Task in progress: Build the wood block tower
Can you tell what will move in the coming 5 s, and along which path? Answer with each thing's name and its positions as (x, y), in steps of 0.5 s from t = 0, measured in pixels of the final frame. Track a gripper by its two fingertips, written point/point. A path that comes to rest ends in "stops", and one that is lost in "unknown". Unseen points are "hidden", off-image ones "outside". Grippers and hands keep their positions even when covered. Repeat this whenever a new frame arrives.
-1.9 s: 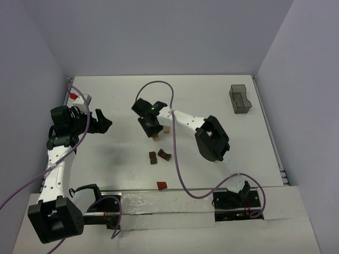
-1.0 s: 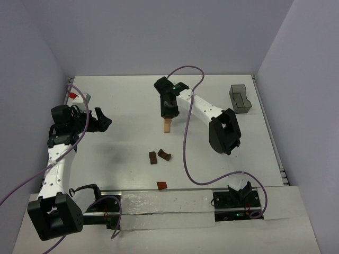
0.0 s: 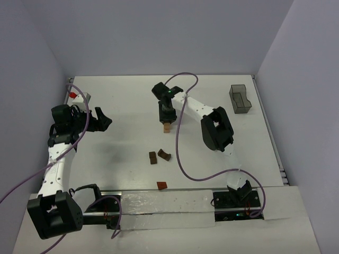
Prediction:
robot's right gripper: (164, 123)/(170, 123) (165, 123)/(171, 123) (165, 124)/(170, 124) (165, 124)/(170, 124) (165, 124)/(170, 124) (162, 126)/(172, 126) (163, 127)/(171, 126) (162, 128)/(169, 127) (162, 128)/(168, 128) (160, 128)/(171, 127) (160, 127)/(170, 126)

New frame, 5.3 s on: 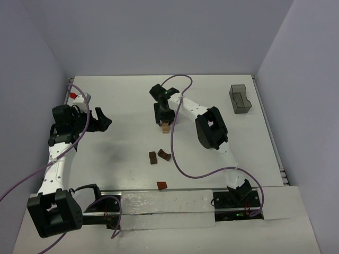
robot's right gripper: (160, 125)/(169, 124) (163, 125)/(169, 124) (157, 124)/(171, 123) (158, 127)/(172, 125) (160, 128)/(170, 127) (160, 130)/(168, 129) (160, 130)/(168, 129) (157, 131)/(170, 129) (157, 132)/(173, 129) (152, 116)/(170, 112) (162, 141)/(171, 129)

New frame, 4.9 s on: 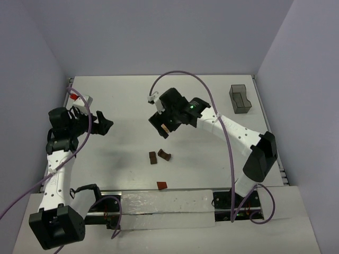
dark brown arch block: (164, 155) (164, 155) (164, 155) (163, 153) (155, 131) (152, 110) (151, 108) (151, 106) (151, 105) stops
robot's left gripper: (97, 117)/(113, 122) (101, 120)/(115, 125) (101, 120)/(115, 126) (102, 121)/(115, 126) (107, 120)/(119, 129) (131, 119)/(137, 127) (140, 108)/(144, 112) (144, 108)/(148, 110) (146, 108)/(149, 108) (147, 107)/(150, 107) (148, 105)/(150, 104)
robot's right gripper: (160, 134)/(172, 122) (160, 157)/(166, 146) (159, 161)/(165, 150) (160, 158)/(163, 153) (149, 130)/(151, 129) (148, 104)/(147, 105) (149, 104)/(147, 105) (149, 102)/(147, 103) (148, 98)/(147, 100) stops

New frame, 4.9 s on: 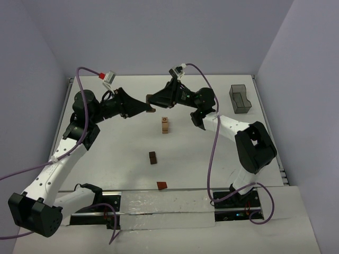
dark brown arch block: (150, 104) (150, 104) (142, 99) (152, 104) (159, 110) (161, 113) (160, 114) (162, 116) (164, 119) stops
robot's left gripper: (148, 105)/(150, 105) (148, 106)/(150, 105) (136, 100)/(141, 99) (148, 106)/(154, 105) (157, 111)/(162, 111) (159, 114)/(165, 114) (157, 115)/(162, 115) (158, 117)/(163, 116) (161, 121)/(166, 121) stops
robot's right gripper: (148, 98)/(146, 100) (148, 97)/(145, 102) (163, 84)/(174, 87) (187, 86)/(204, 85) (190, 88)/(208, 86) stops

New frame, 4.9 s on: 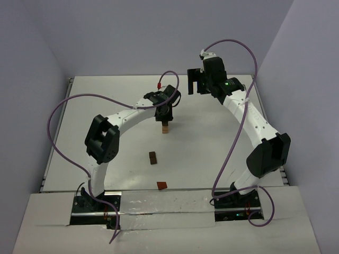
robot's left gripper: (162, 120)/(167, 120) (161, 119)/(166, 119) (161, 120)/(167, 119) (162, 121)/(167, 121) (162, 121)/(167, 121) (162, 121)/(167, 121) (158, 123)/(170, 123) (157, 121)/(174, 122) (136, 95)/(153, 94) (109, 100)/(122, 100) (106, 102)/(117, 102)
robot's right gripper: (190, 88)/(208, 86) (190, 89)/(208, 87) (190, 89)/(208, 87) (190, 89)/(208, 87) (190, 89)/(208, 87) (189, 89)/(207, 88) (189, 89)/(207, 87) (189, 89)/(207, 87) (185, 97)/(202, 91) (166, 139)/(166, 120) (157, 153)/(155, 136)

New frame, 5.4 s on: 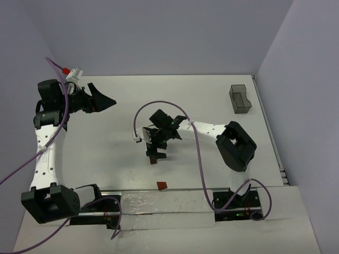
robot's right gripper: (154, 159)/(151, 143) (156, 162)/(153, 147) (156, 165)/(152, 149) (155, 165)/(152, 149) (154, 166)/(153, 150) (152, 167)/(152, 151) (152, 165)/(152, 151) (153, 164)/(152, 151) (153, 166)/(152, 150) (153, 165)/(152, 150) (151, 163)/(151, 150)

